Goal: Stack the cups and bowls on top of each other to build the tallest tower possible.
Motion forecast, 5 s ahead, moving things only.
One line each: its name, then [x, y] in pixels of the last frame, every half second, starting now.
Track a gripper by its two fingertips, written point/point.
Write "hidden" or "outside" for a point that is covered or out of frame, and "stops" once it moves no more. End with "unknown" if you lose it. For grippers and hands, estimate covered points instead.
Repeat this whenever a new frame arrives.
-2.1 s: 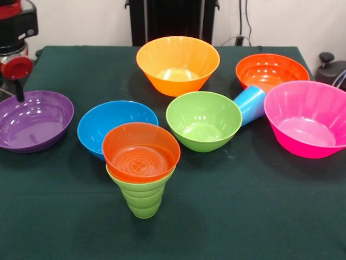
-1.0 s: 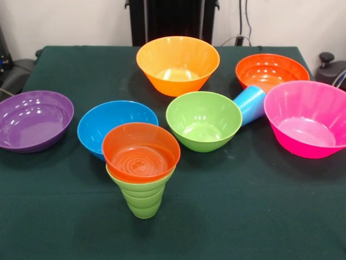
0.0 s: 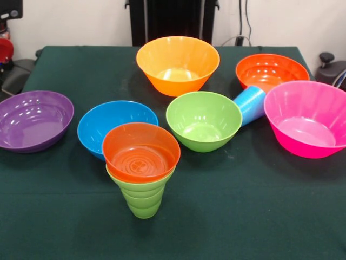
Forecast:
blue bowl: [118, 132] [118, 132] [118, 132] [118, 132] [118, 132] [118, 132] [118, 132] [118, 131] [117, 130] [122, 124] [125, 118]
gripper: outside [23, 100]/[12, 90] [59, 112]/[47, 101] [84, 110]/[71, 100] [109, 90]/[96, 80] [119, 87]/[106, 78] [116, 98]/[103, 89] [115, 102]/[103, 93] [118, 106]/[107, 97] [108, 109]/[98, 100] [101, 113]/[91, 104]

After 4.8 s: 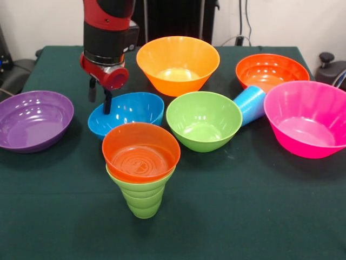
blue bowl: [126, 120] [123, 116] [126, 115] [129, 123] [128, 123] [133, 105] [136, 81] [112, 63] [49, 51] [21, 37] [6, 32]
gripper: [104, 111]/[93, 102] [99, 115]/[89, 107] [101, 117]/[98, 114] [103, 116]/[103, 115] [101, 109]/[101, 109] [115, 87]/[115, 87] [117, 64]/[117, 64] [94, 44]/[94, 44] [29, 32]/[29, 32] outside outside

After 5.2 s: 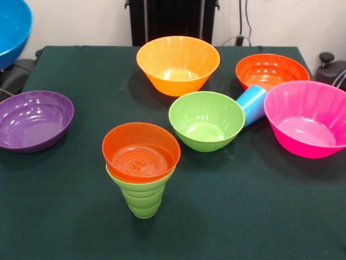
blue bowl: [0, 31] hidden hidden hidden hidden hidden hidden hidden hidden hidden [0, 225]

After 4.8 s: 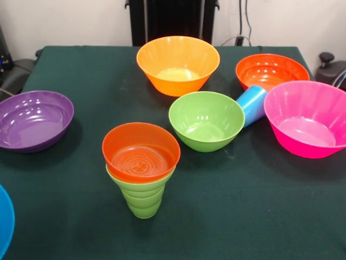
blue bowl: [0, 223] [0, 228] [7, 225] [2, 198] [0, 161] [0, 141] [0, 125] [0, 111] [0, 107] [0, 112] [0, 128]

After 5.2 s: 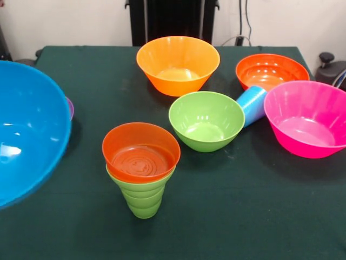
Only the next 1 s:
blue bowl: [0, 135] [47, 144] [102, 132]
gripper: outside [14, 88]/[14, 88] [70, 83]/[70, 83]

